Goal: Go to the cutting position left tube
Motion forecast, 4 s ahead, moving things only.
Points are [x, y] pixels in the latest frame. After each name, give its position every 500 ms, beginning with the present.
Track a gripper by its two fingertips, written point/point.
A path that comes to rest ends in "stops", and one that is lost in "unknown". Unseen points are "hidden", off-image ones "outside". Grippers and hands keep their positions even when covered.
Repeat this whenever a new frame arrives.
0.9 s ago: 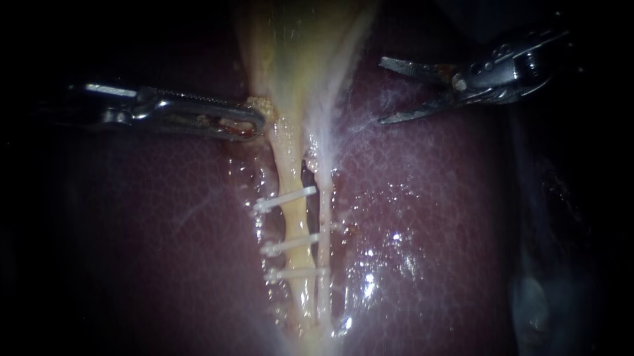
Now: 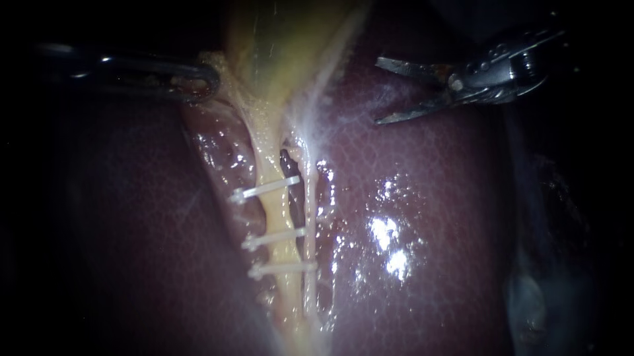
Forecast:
yellow tube with white clips: [278, 222] [278, 222] [278, 222] [279, 222] [278, 223] [273, 223] [268, 223] [265, 222] [263, 222]
right gripper: [376, 61]/[374, 123] [345, 120]/[344, 180] [317, 170]/[317, 227] [308, 187]/[307, 231] [296, 202]/[294, 235] [269, 214]/[268, 245] [243, 225]/[243, 255] [216, 215]/[228, 249] [199, 206]/[220, 243]

